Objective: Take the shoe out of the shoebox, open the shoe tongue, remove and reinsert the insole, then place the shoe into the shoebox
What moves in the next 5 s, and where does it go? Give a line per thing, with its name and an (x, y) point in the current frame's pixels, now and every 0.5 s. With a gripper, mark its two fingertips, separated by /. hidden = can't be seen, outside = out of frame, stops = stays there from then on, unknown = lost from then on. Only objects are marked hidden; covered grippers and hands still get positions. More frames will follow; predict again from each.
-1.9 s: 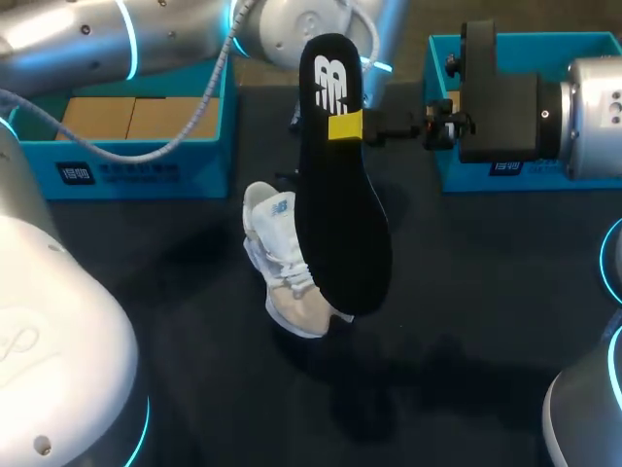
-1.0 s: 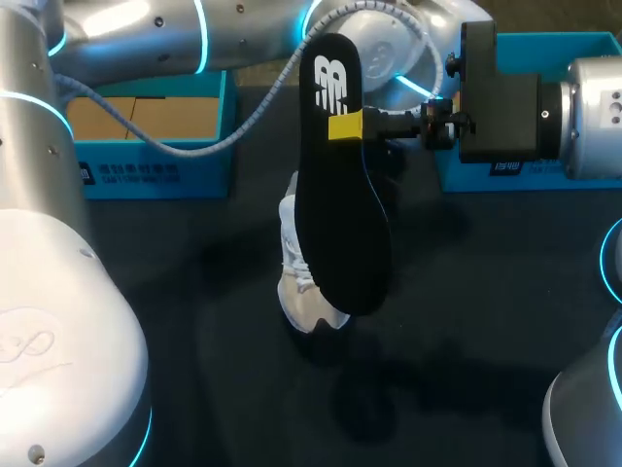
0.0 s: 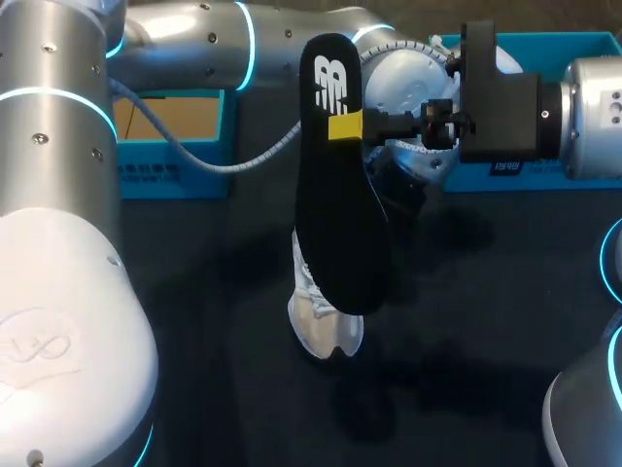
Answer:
black and blue insole: (339, 183) (339, 183) (340, 180) (363, 150) (404, 105) (423, 100) (427, 110) (425, 118) (399, 119) (368, 124) (345, 130)
robot's left gripper: (339, 266)/(337, 265) (360, 266)/(333, 256) (377, 218)/(329, 208) (362, 192)/(310, 186) (331, 178)/(276, 180) (329, 176)/(274, 184) (340, 170)/(288, 190) (323, 133)/(278, 168) (318, 106)/(286, 150) (323, 81)/(306, 129) (330, 81)/(322, 122)
robot's right gripper: (329, 129)/(330, 129) (330, 129)/(330, 129) (330, 129)/(330, 129) (360, 94)/(360, 95) (400, 50)/(401, 51) (418, 45)/(418, 46) (424, 65)/(424, 66) (429, 68)/(429, 70) (404, 78)/(404, 79) (375, 84)/(375, 86) (354, 91)/(354, 92)

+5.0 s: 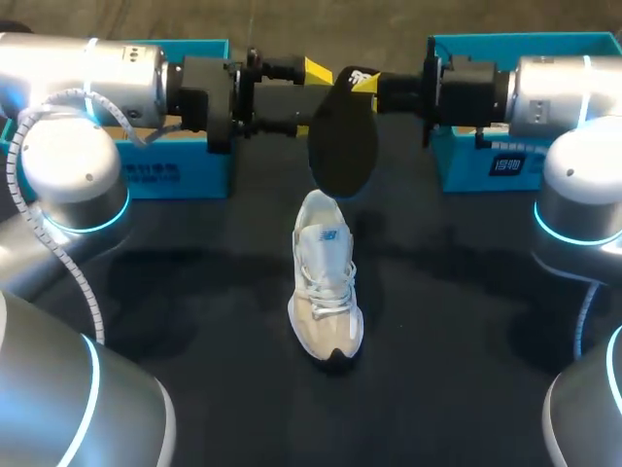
black and blue insole: (345, 130) (339, 123) (333, 115) (324, 109) (308, 106) (303, 105) (300, 102) (298, 102) (297, 101) (296, 99) (300, 103)
robot's left gripper: (330, 81)/(322, 122) (340, 97)/(336, 116) (340, 110)/(339, 113) (327, 102)/(327, 105) (309, 99)/(309, 102) (306, 97)/(306, 101) (304, 95)/(304, 99) (302, 103)/(302, 107) (300, 101)/(300, 104) (297, 103)/(296, 105) (302, 94)/(301, 94)
robot's right gripper: (354, 91)/(354, 92) (345, 85)/(345, 87) (342, 79)/(342, 81) (345, 67)/(347, 102) (385, 81)/(388, 128) (413, 88)/(412, 134) stops

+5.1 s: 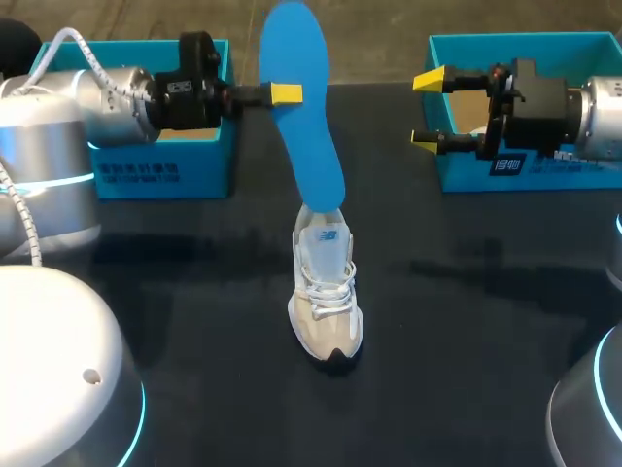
black and blue insole: (301, 104) (312, 128) (318, 140) (320, 144) (321, 147) (321, 149) (320, 150) (318, 152) (317, 152) stops
robot's left gripper: (302, 94)/(301, 93) (312, 113)/(311, 111) (318, 118)/(317, 115) (322, 123)/(322, 120) (322, 125)/(322, 122) (319, 127)/(319, 124) (320, 128)/(320, 125) (318, 128)/(318, 126) (318, 128)/(318, 126) (317, 127)/(316, 124) (313, 127)/(312, 124)
robot's right gripper: (413, 87)/(412, 134) (411, 89)/(412, 135) (385, 75)/(406, 117) (350, 70)/(392, 105) (324, 74)/(382, 97) (300, 88)/(366, 98) (286, 101)/(353, 103) (278, 104)/(345, 104) (275, 105)/(342, 106) (267, 94)/(335, 99) (309, 88)/(372, 104)

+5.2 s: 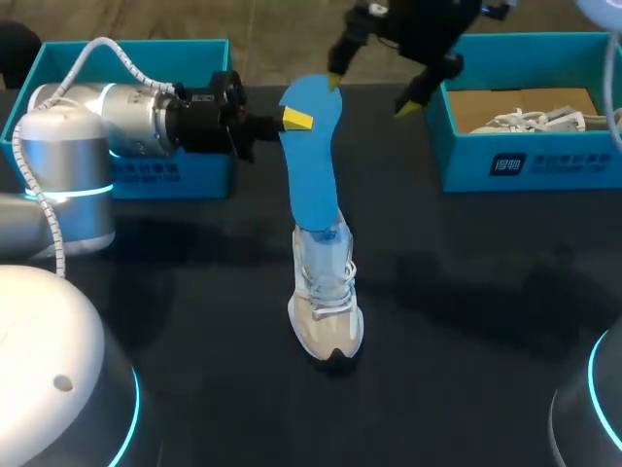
black and blue insole: (311, 151) (309, 147) (309, 145) (305, 130) (302, 114) (299, 98) (297, 89) (295, 92) (294, 92) (295, 97) (300, 105)
robot's left gripper: (312, 126)/(311, 124) (310, 122)/(309, 120) (309, 121)/(308, 118) (308, 120)/(307, 117) (301, 110)/(301, 108) (301, 94)/(300, 94) (300, 96)/(300, 98) (297, 102)/(297, 105) (299, 96)/(298, 100) (299, 96)/(299, 99) (298, 107)/(298, 110)
robot's right gripper: (332, 89)/(391, 110) (367, 100)/(412, 127) (373, 106)/(396, 141) (379, 112)/(383, 150) (379, 114)/(383, 153) (379, 114)/(383, 153) (379, 113)/(383, 152) (379, 113)/(383, 152) (379, 113)/(383, 152) stops

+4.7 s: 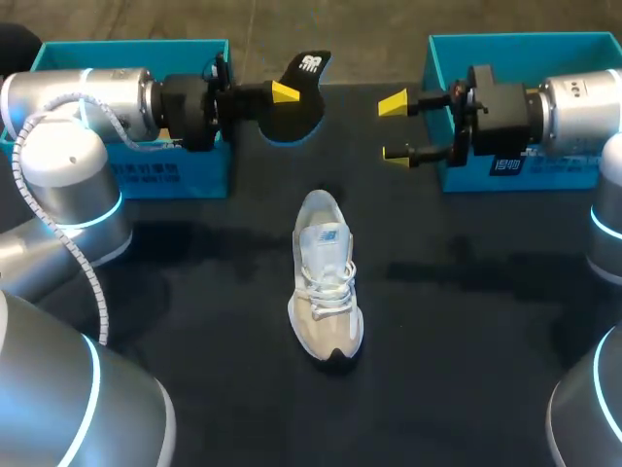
black and blue insole: (295, 100) (302, 108) (315, 116) (320, 115) (324, 115) (324, 116) (326, 112) (329, 102) (329, 94) (329, 86) (333, 94)
robot's left gripper: (299, 98)/(299, 101) (304, 107)/(304, 110) (318, 113)/(318, 116) (323, 113)/(323, 115) (326, 112)/(326, 114) (325, 111)/(325, 114) (313, 99)/(313, 133) (278, 113)/(273, 154) (274, 123)/(262, 163) (274, 119)/(262, 163) (269, 137)/(251, 189)
robot's right gripper: (378, 113)/(383, 152) (363, 111)/(370, 149) (334, 110)/(340, 146) (322, 120)/(325, 139) (316, 126)/(317, 135) (315, 129)/(315, 131) (318, 128)/(318, 130) (321, 121)/(322, 122) (321, 115)/(321, 116) (322, 115)/(323, 115) (327, 131)/(327, 130)

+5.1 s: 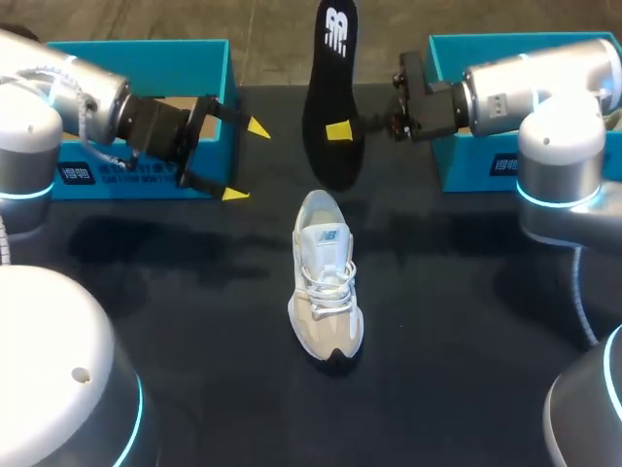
black and blue insole: (333, 96) (329, 91) (330, 104) (331, 117) (325, 129) (320, 141) (317, 160) (317, 175) (319, 188) (318, 201) (320, 209)
robot's left gripper: (268, 140)/(249, 192) (272, 136)/(249, 187) (271, 147)/(245, 195) (275, 159)/(252, 203) (267, 180)/(250, 226) (266, 185)/(252, 231) (265, 189)/(252, 235) (268, 189)/(255, 235) (278, 191)/(265, 235) (281, 193)/(268, 236) (285, 193)/(270, 236)
robot's right gripper: (327, 133)/(327, 132) (325, 131)/(325, 130) (326, 134)/(326, 133) (328, 150)/(328, 149) (320, 171)/(320, 170) (318, 169)/(318, 169) (310, 196)/(310, 196) (313, 207)/(313, 206) (316, 218)/(316, 217) (317, 231)/(317, 231) (319, 234)/(319, 232)

